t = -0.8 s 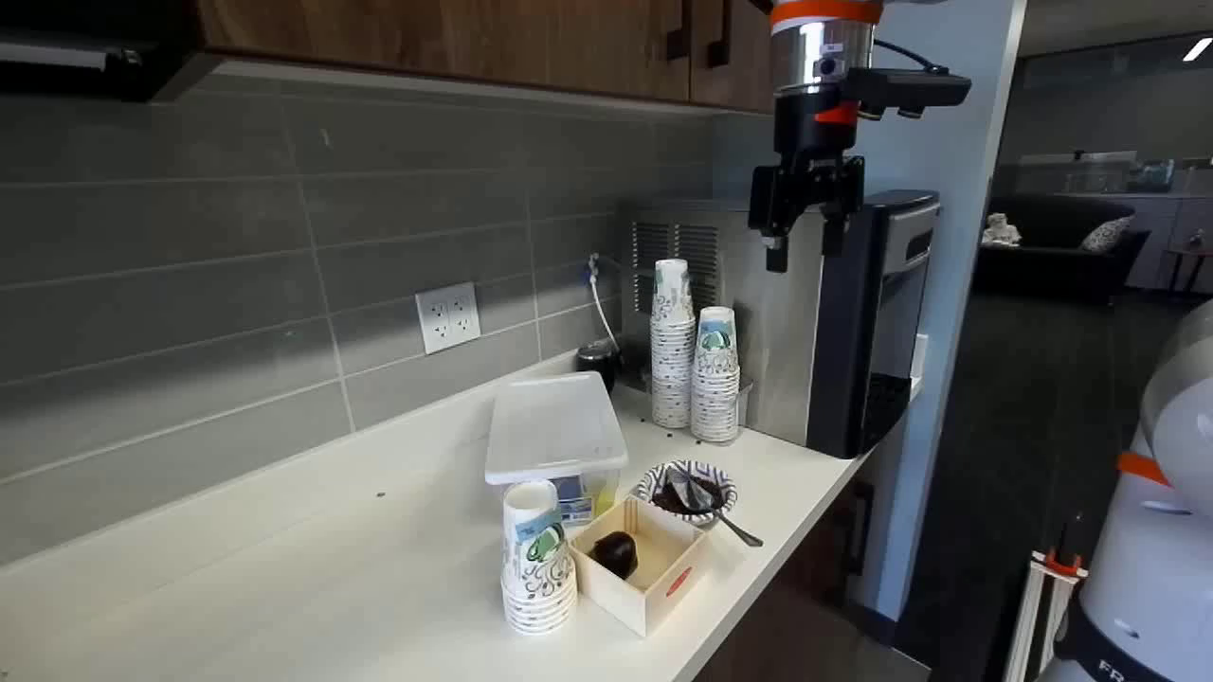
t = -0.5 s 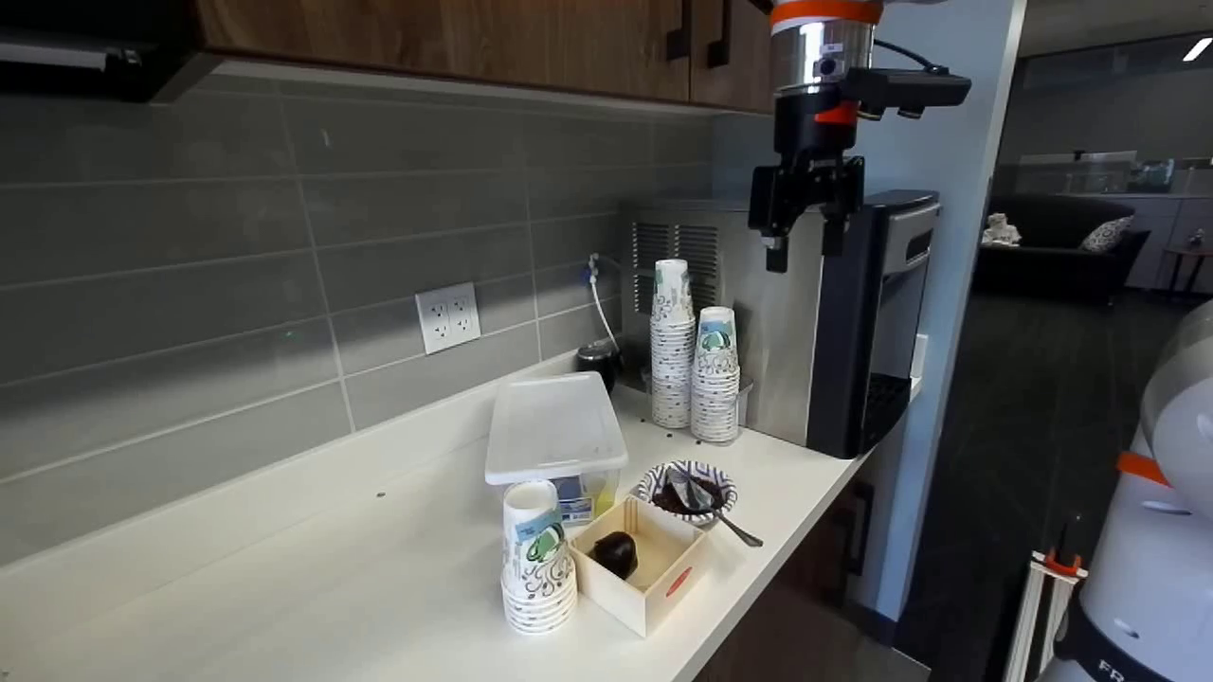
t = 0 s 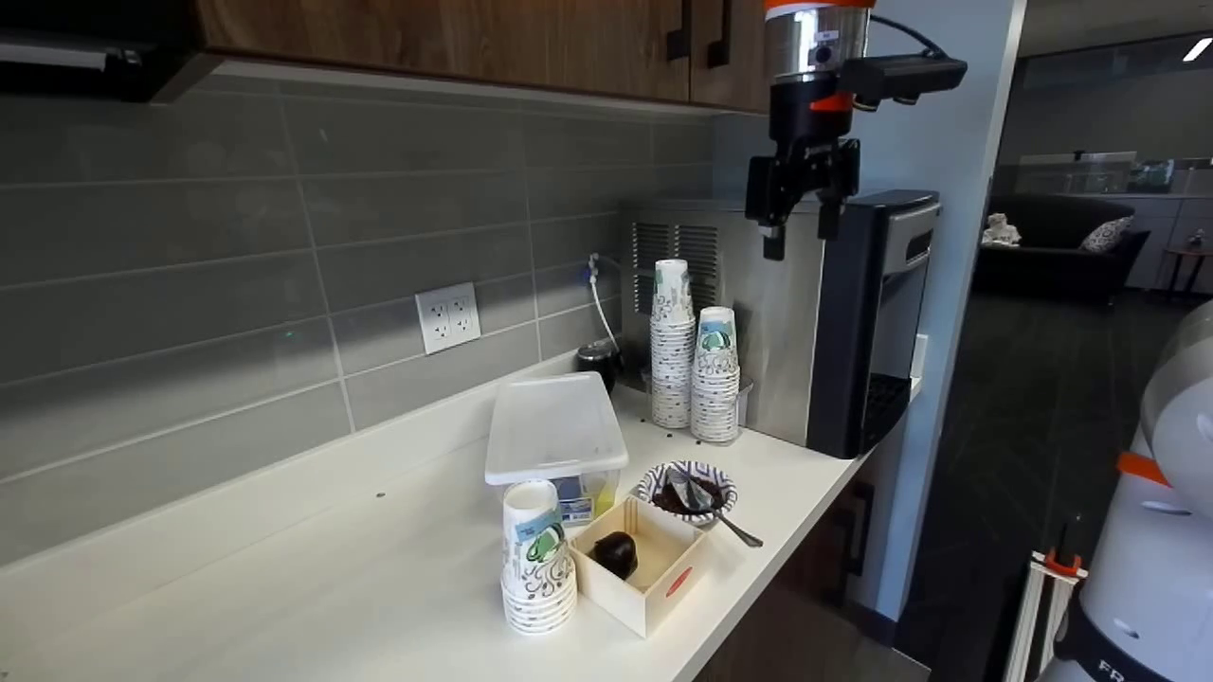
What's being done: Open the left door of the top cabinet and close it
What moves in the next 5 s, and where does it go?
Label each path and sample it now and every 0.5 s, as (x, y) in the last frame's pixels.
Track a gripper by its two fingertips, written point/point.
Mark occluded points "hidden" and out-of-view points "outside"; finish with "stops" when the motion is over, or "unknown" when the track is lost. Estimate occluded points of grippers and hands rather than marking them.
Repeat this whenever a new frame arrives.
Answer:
dark wooden cabinet door: (474, 38) (474, 38) (474, 38) (474, 38) (474, 38) (474, 38) (474, 38) (475, 38) (475, 38) (485, 37) (508, 34)
gripper: (826, 240)/(777, 259) (796, 111)/(747, 144) outside/(696, 20) outside outside outside outside outside outside outside outside

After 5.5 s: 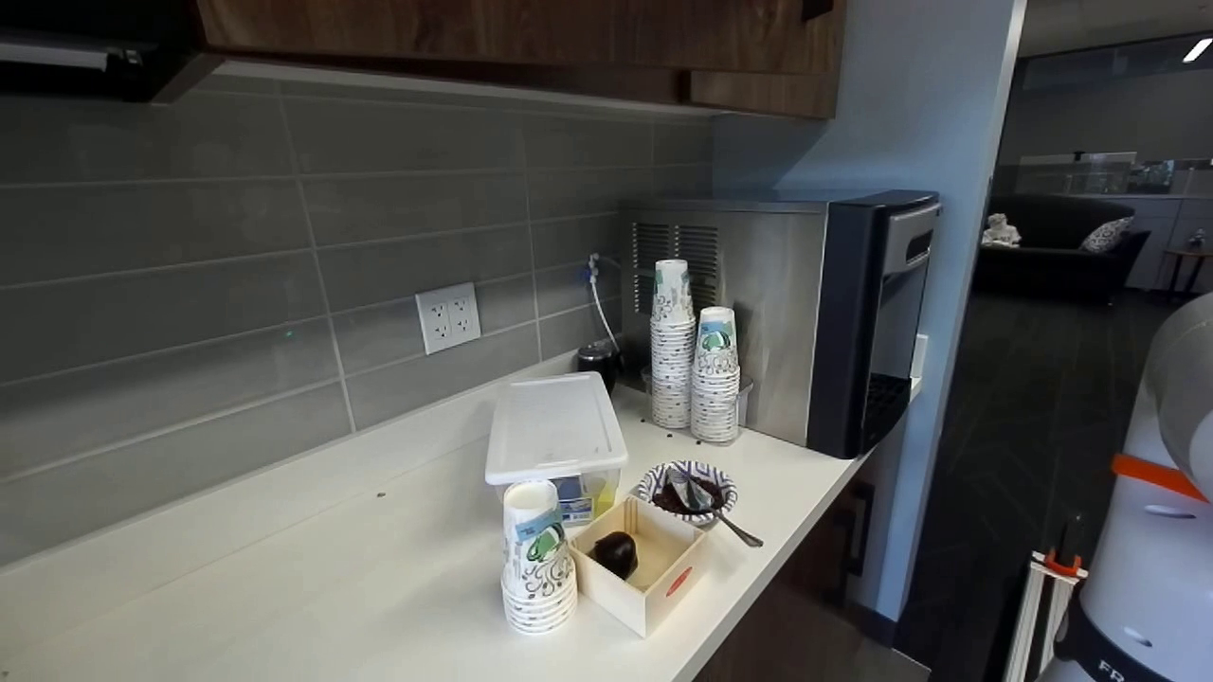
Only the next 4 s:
dark wooden cabinet door: (538, 30) (553, 28) (553, 28) (552, 28) (544, 29) (517, 33) (495, 35) (474, 38) (474, 38)

